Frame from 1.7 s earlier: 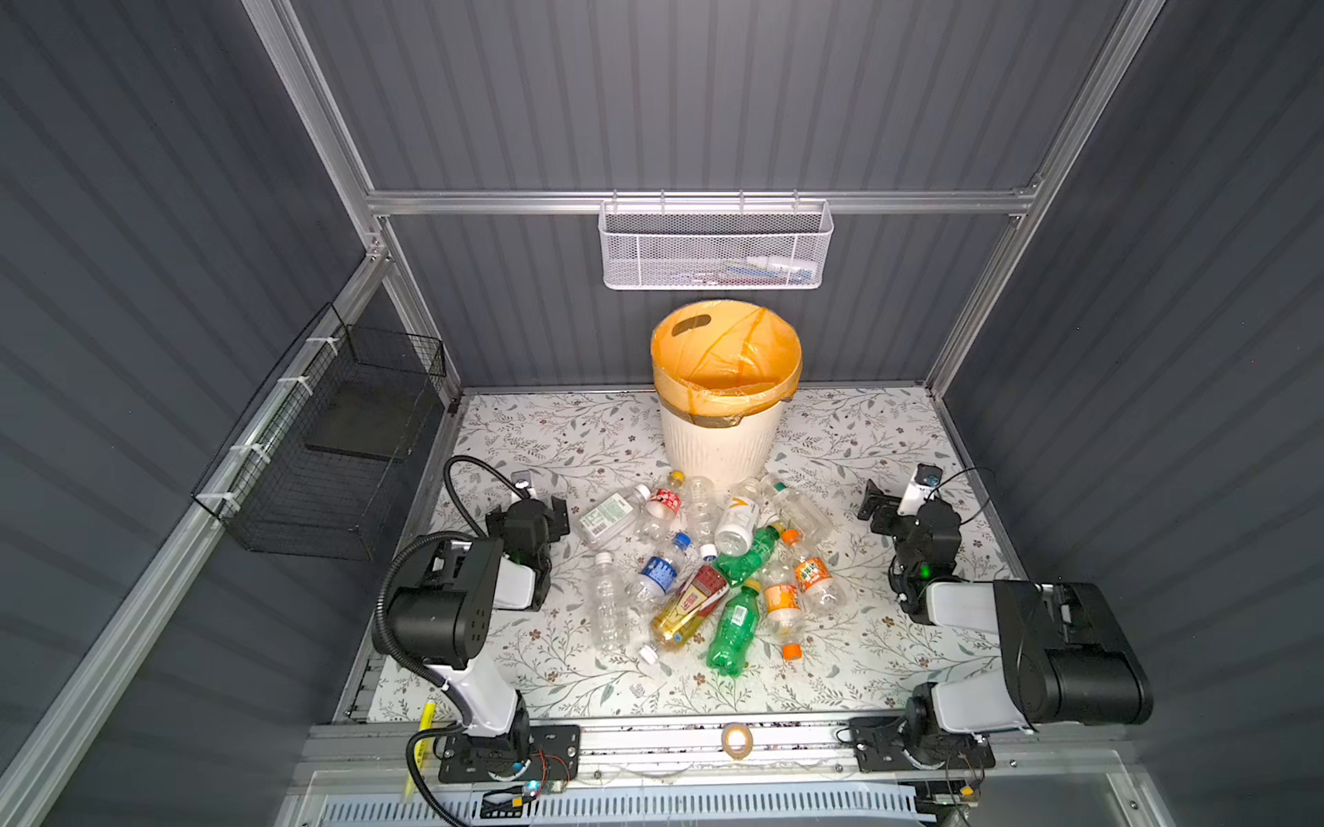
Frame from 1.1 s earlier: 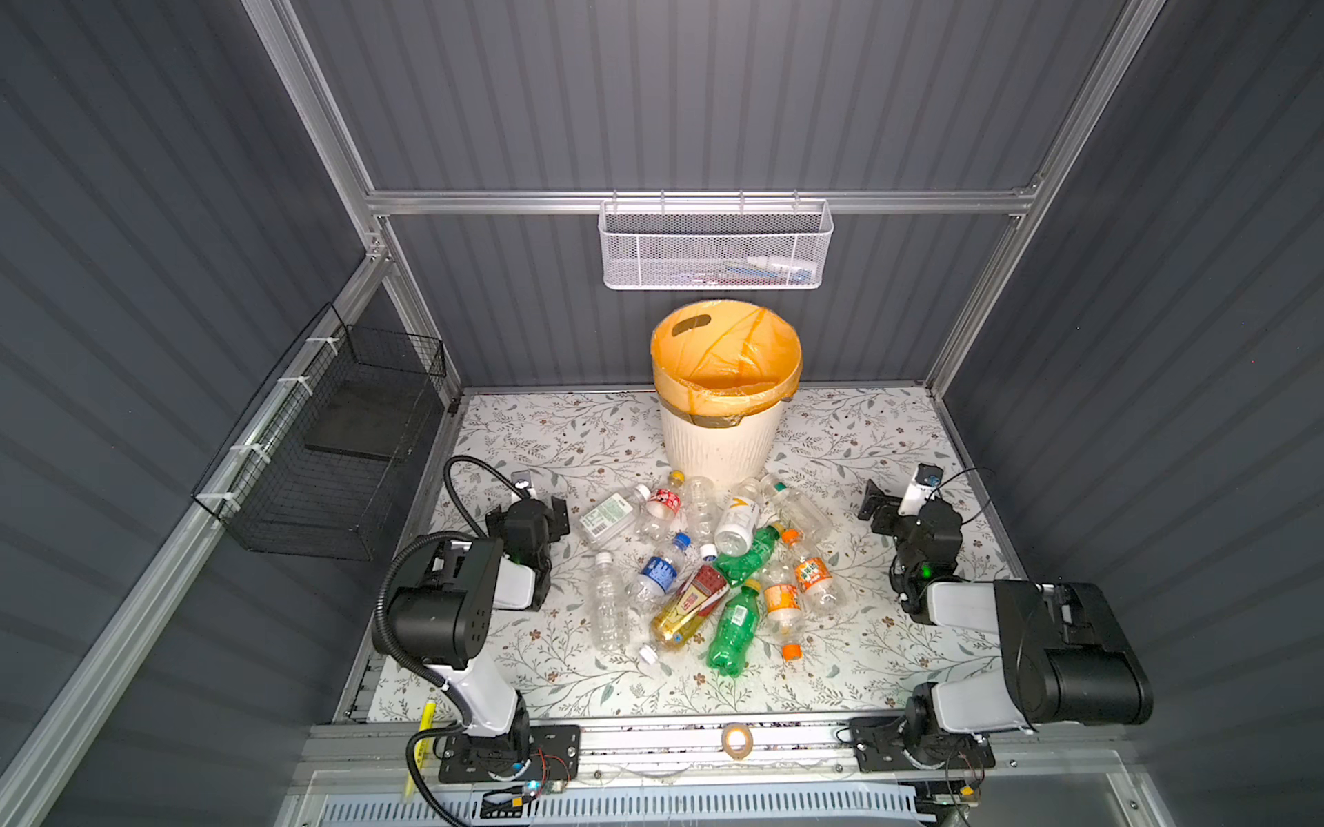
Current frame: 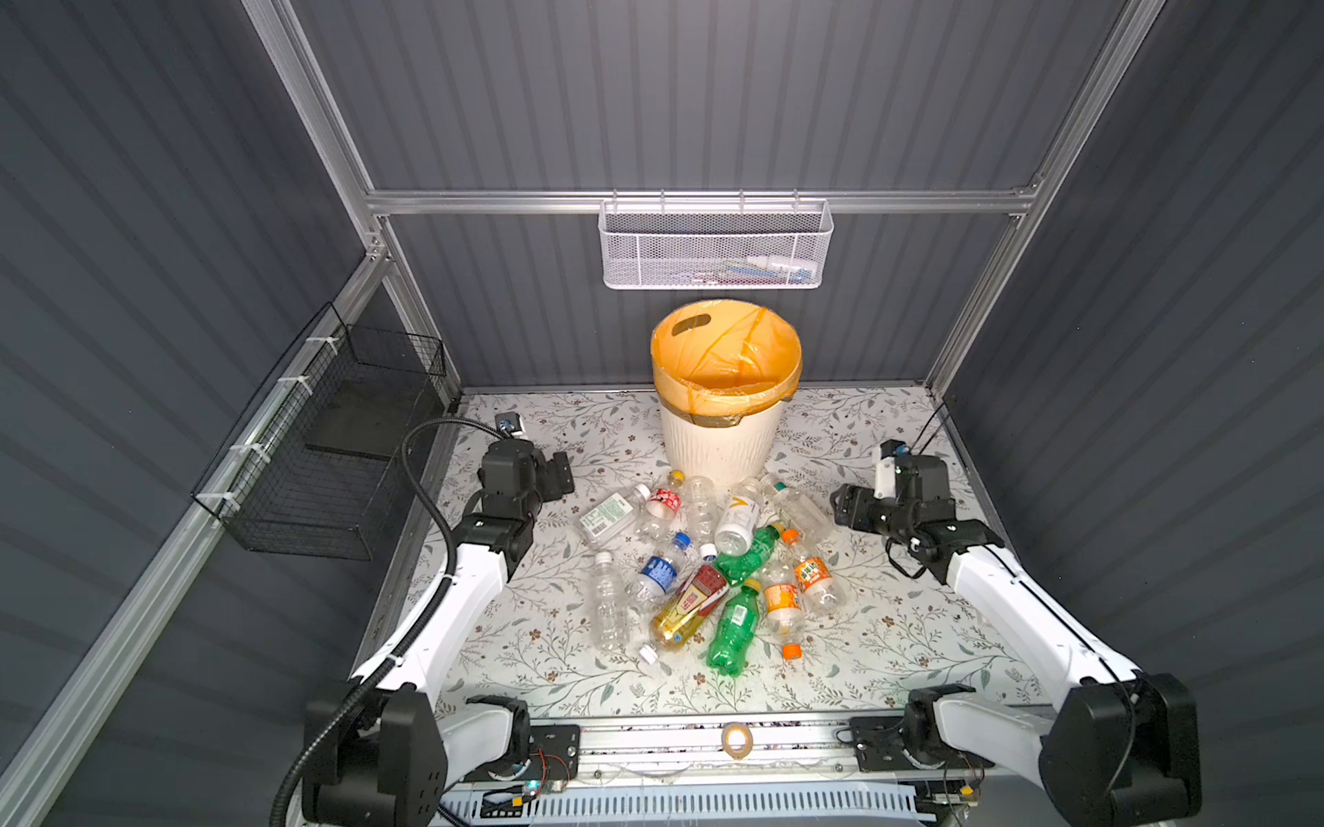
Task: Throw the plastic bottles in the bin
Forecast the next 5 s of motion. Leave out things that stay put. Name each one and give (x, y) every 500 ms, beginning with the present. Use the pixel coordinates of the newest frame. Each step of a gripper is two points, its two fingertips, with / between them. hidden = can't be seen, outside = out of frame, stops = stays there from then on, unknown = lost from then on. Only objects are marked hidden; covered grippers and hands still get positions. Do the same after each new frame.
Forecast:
orange-label bottle with orange cap: (813, 575) (813, 575) (812, 569) (817, 562) (860, 552) (861, 443) hidden hidden hidden hidden hidden
left gripper: (567, 453)/(573, 488) (577, 481)/(583, 516) (582, 488)/(588, 522) (587, 488)/(593, 521) (597, 488)/(603, 523) (608, 487)/(612, 523) (610, 483)/(616, 521) (605, 491)/(612, 529) (600, 518)/(606, 556) (606, 551)/(614, 586) (612, 563)/(620, 598)
right gripper: (838, 488)/(836, 523) (808, 529)/(805, 564) (803, 541)/(798, 575) (814, 542)/(807, 574) (860, 537)/(849, 564) (864, 425)/(867, 459) (870, 330)/(890, 384) (864, 386)/(895, 444) (838, 475)/(875, 519) (833, 480)/(871, 523) (832, 488)/(871, 529)

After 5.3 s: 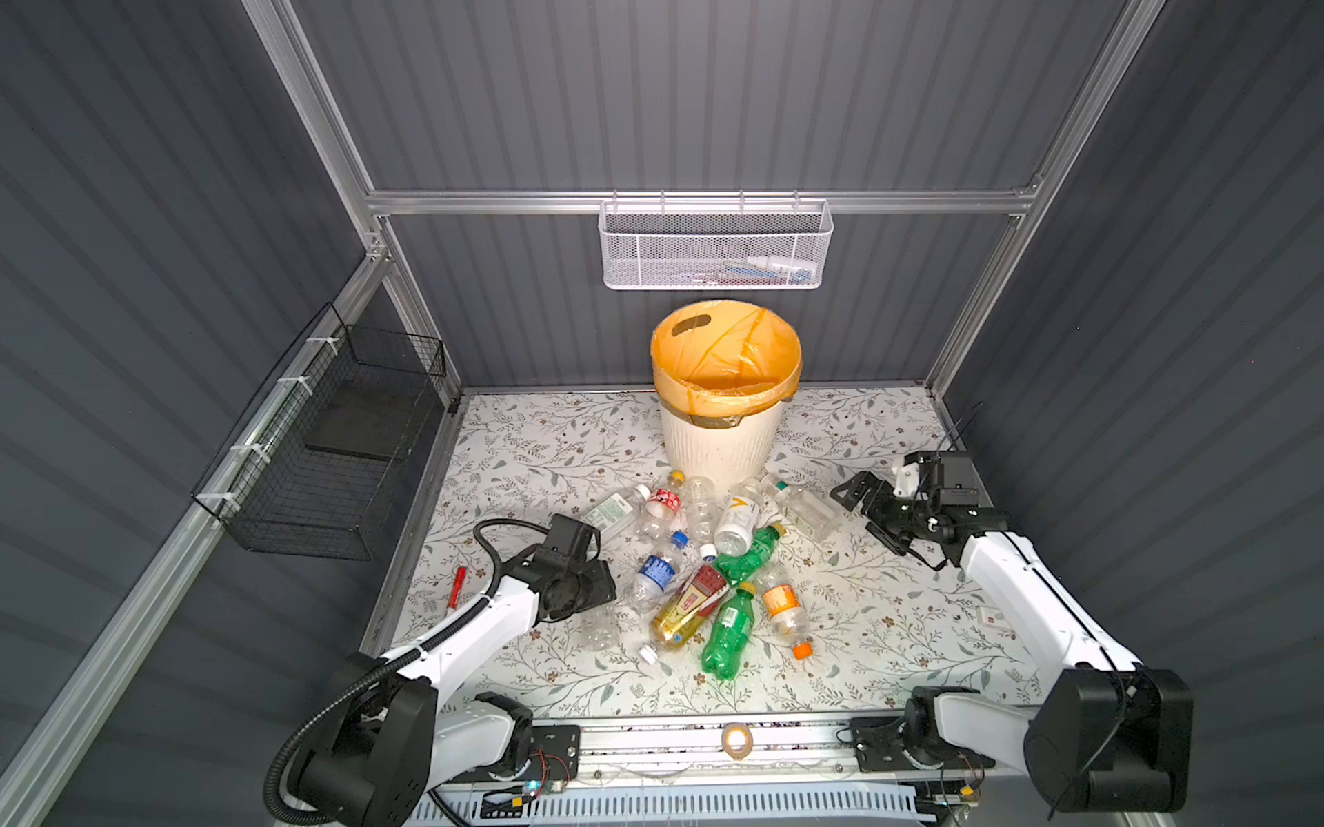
clear ribbed bottle with white cap: (600, 600) (623, 358) hidden hidden hidden hidden hidden hidden hidden hidden hidden
clear bottle with green neck ring: (809, 509) (809, 509) (809, 509) (809, 509) (809, 509) (809, 509) (807, 509) (822, 519) (856, 541) (823, 329) (714, 374)
left gripper: (608, 564)/(614, 598) (635, 333)/(641, 372) (693, 265)/(689, 306) (606, 364)/(608, 403) (614, 480)/(621, 515) (616, 474)/(621, 511) (616, 475)/(621, 511) (617, 478)/(621, 514) (618, 485)/(622, 520) stops
right gripper: (832, 490)/(869, 531) (832, 490)/(869, 531) (827, 490)/(865, 533) (836, 453)/(821, 484) (792, 484)/(797, 521) (784, 484)/(792, 521) (787, 484)/(794, 521) (814, 496)/(813, 531) (865, 519)/(849, 549) (832, 306)/(852, 343) (871, 313)/(898, 367)

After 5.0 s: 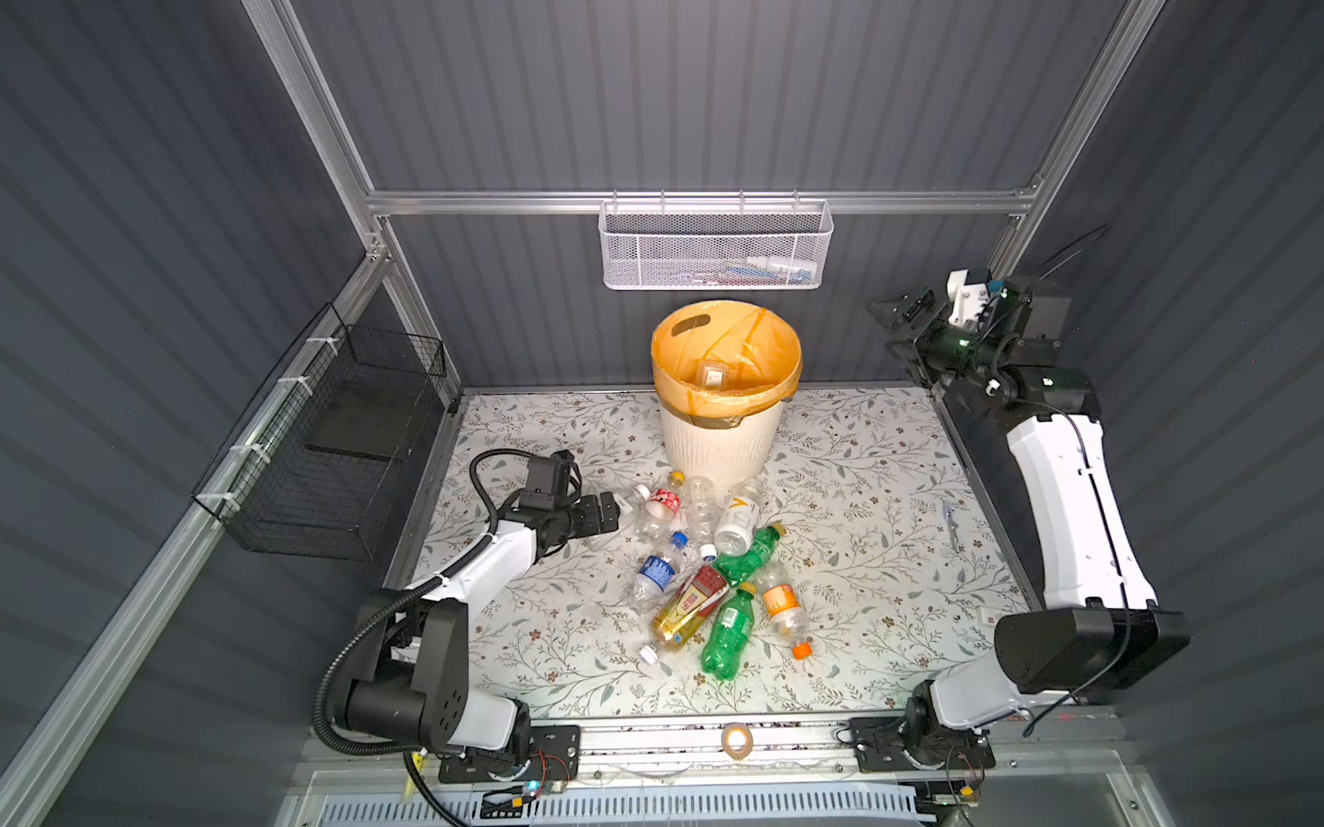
square bottle with pale green label: (610, 515) (610, 515) (610, 515) (608, 509) (595, 478) (538, 414) (640, 271) hidden hidden hidden hidden
left gripper: (614, 494)/(619, 529) (619, 482)/(619, 517) (639, 507)/(627, 540) (632, 514)/(617, 545) (614, 492)/(605, 527) (570, 432)/(527, 448) (670, 290)/(620, 301) (627, 279)/(604, 324) (590, 383)/(590, 432) (595, 447)/(599, 485) (598, 468)/(602, 505)
right gripper: (871, 306)/(898, 360) (867, 416)/(900, 463) (861, 440)/(898, 482) (853, 458)/(890, 499) (845, 469)/(882, 510) (836, 492)/(872, 532) (823, 493)/(858, 530) (809, 506)/(846, 536) (797, 529)/(801, 558) (782, 559)/(773, 593) (771, 572)/(770, 608)

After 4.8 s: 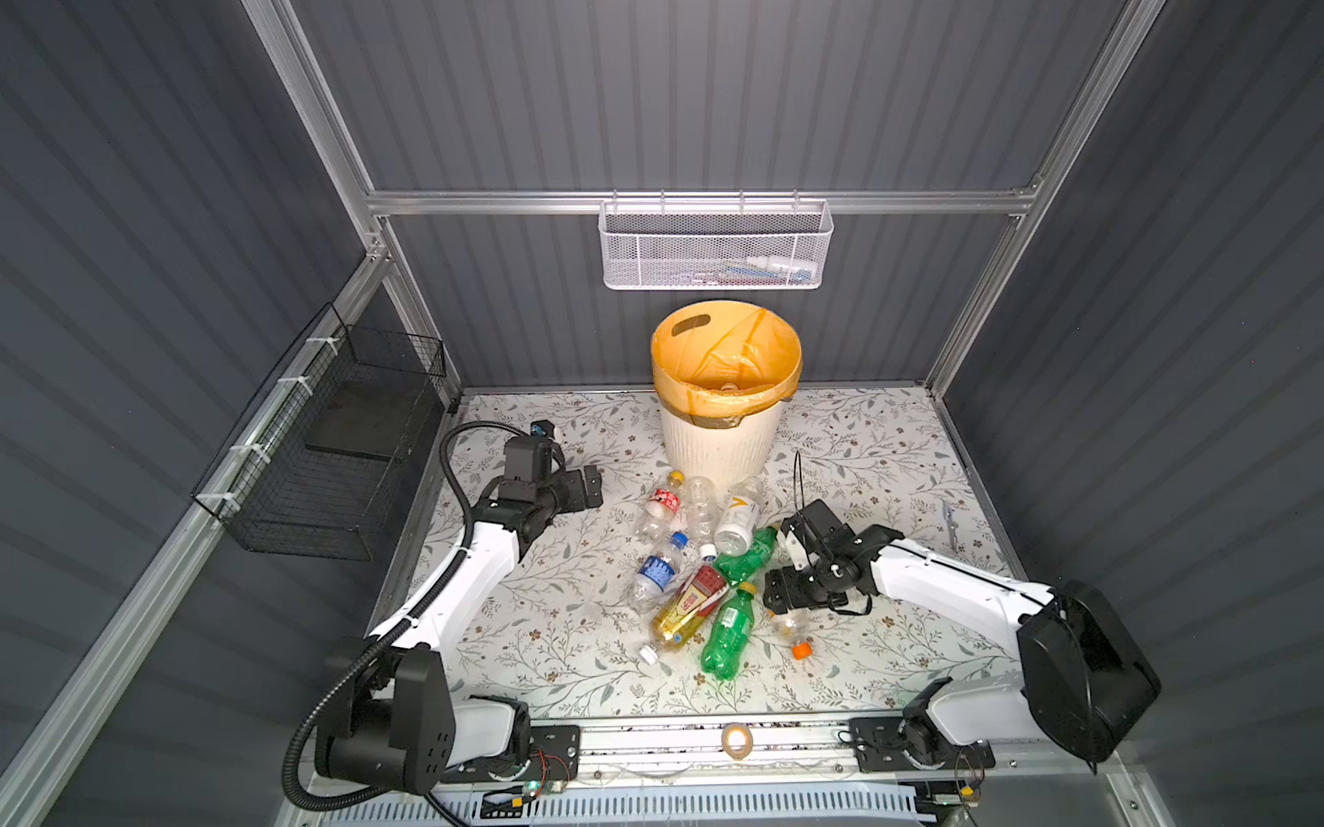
orange-label bottle with orange cap: (784, 608) (789, 605) (800, 592) (829, 547) (920, 466) (931, 320) (797, 318) (728, 377) hidden hidden hidden
left gripper: (598, 467)/(602, 504) (599, 470)/(603, 507) (602, 472)/(606, 510) (605, 476)/(608, 514) (606, 483)/(605, 523) (623, 499)/(617, 541) (631, 507)/(624, 550) (643, 514)/(635, 555) (662, 529)/(652, 568) (672, 552)/(660, 590) (674, 570)/(662, 606)
right gripper: (770, 573)/(768, 608) (774, 571)/(774, 608) (786, 560)/(786, 596) (817, 524)/(822, 563) (900, 457)/(922, 491) (910, 312)/(941, 339) (838, 285)/(860, 321) (821, 385)/(825, 425) (840, 452)/(837, 488) (844, 465)/(838, 500) (840, 468)/(834, 503)

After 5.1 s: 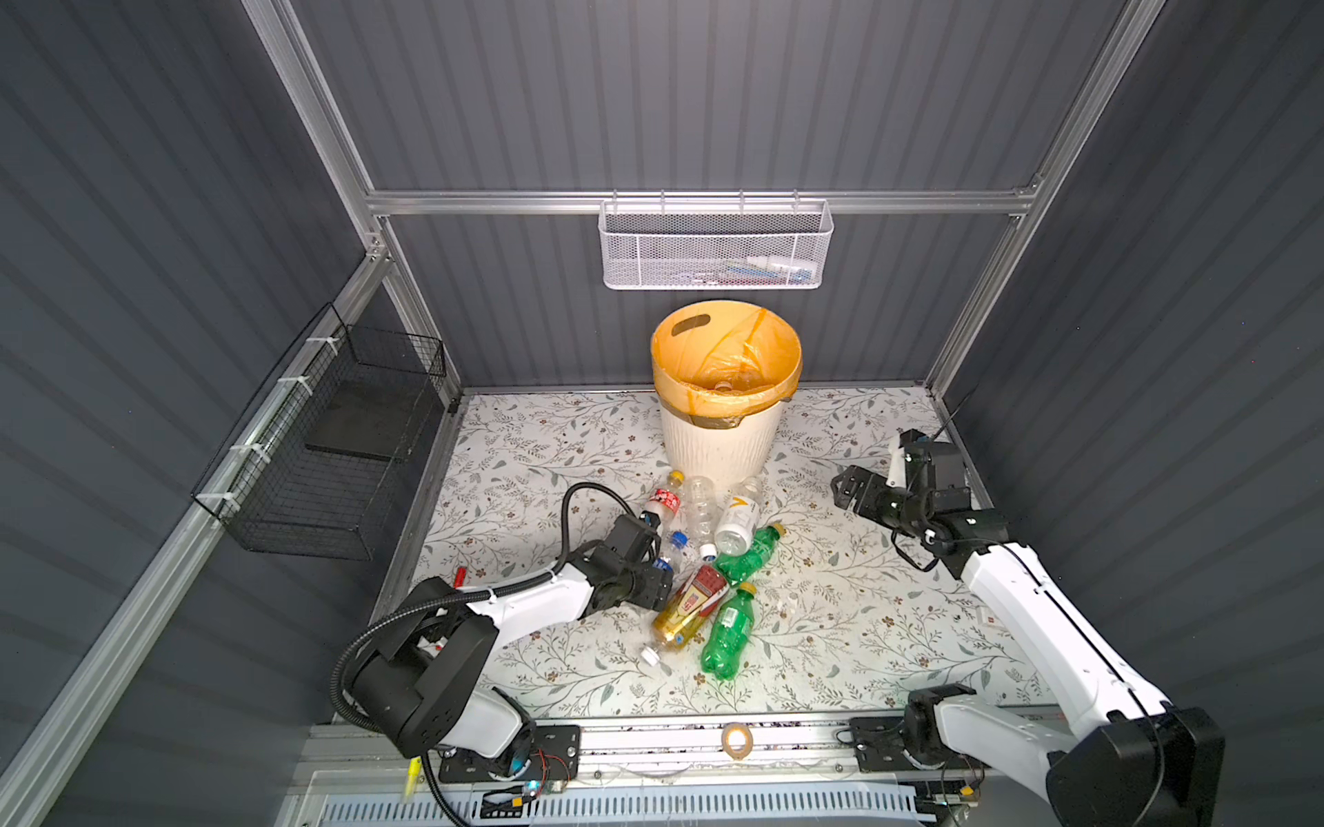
blue-label bottle with blue cap: (658, 573) (656, 564) (628, 511) (589, 408) (690, 369) hidden hidden hidden hidden hidden hidden
left gripper: (674, 573)/(662, 608) (670, 569)/(658, 602) (647, 521)/(622, 541) (617, 425)/(578, 445) (722, 331)/(700, 375) (632, 331)/(633, 386) (597, 429)/(602, 470) (600, 460)/(606, 498) stops
right gripper: (840, 469)/(834, 504) (840, 471)/(834, 507) (838, 477)/(831, 512) (838, 480)/(830, 515) (838, 480)/(831, 515) (820, 485)/(810, 520) (774, 479)/(767, 513) (748, 480)/(760, 519) (735, 485)/(763, 525) stops

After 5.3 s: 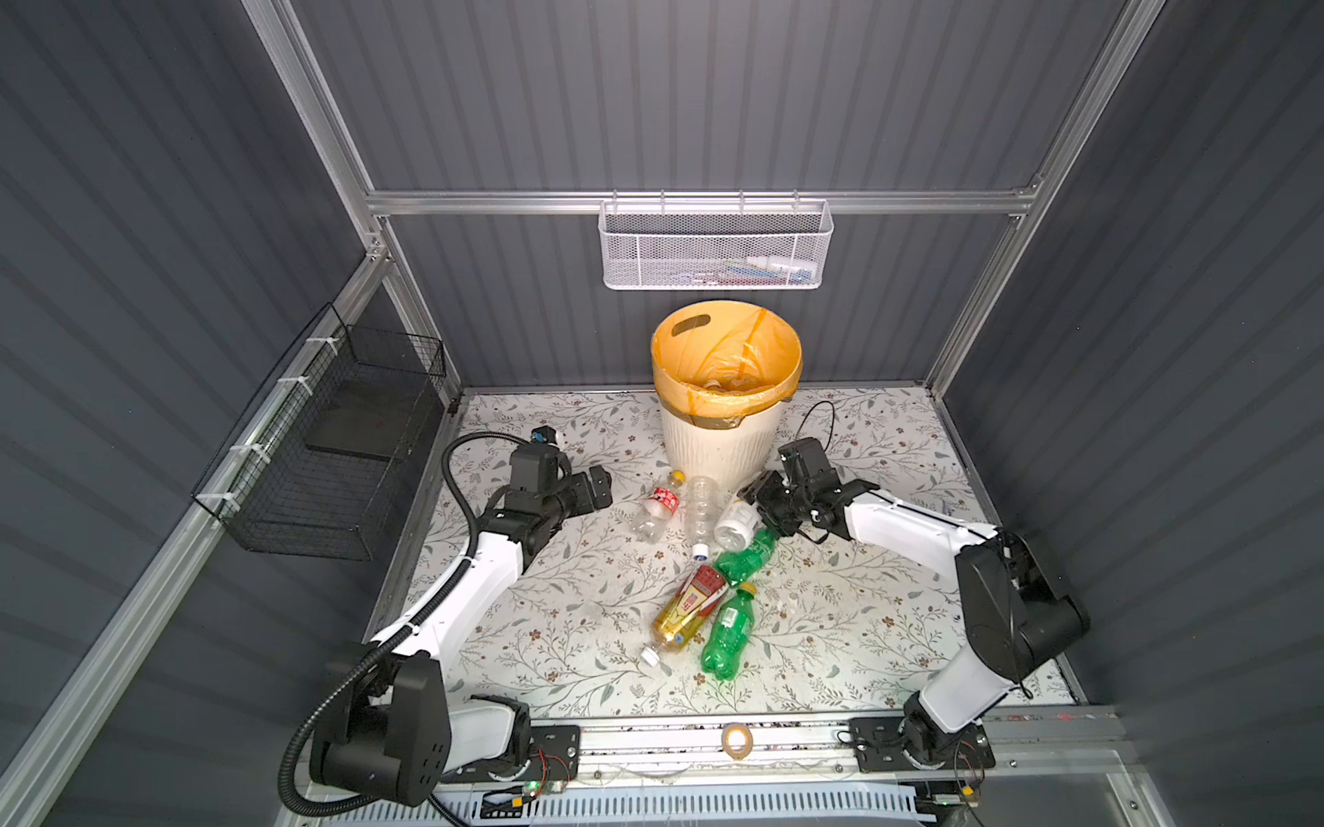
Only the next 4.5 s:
white-label bottle with yellow mark: (745, 511) (802, 485) (892, 450) (854, 378) (765, 294) hidden hidden hidden hidden hidden
red-label bottle with yellow cap: (662, 504) (662, 504) (662, 504) (662, 504) (662, 504) (662, 504) (662, 504) (659, 502) (654, 496) (629, 464)
left gripper: (604, 467)/(610, 504) (609, 472)/(615, 510) (613, 475)/(618, 512) (628, 482)/(629, 520) (648, 490)/(643, 529) (654, 499)/(650, 535) (667, 501)/(662, 536) (671, 500)/(666, 533) (666, 501)/(660, 532) (645, 479)/(630, 518)
right gripper: (743, 488)/(765, 523) (800, 462)/(819, 497) (882, 440)/(910, 472) (858, 368)/(882, 407) (792, 277)/(807, 327) (866, 364)/(873, 408) (884, 432)/(888, 470) (875, 453)/(882, 489) stops

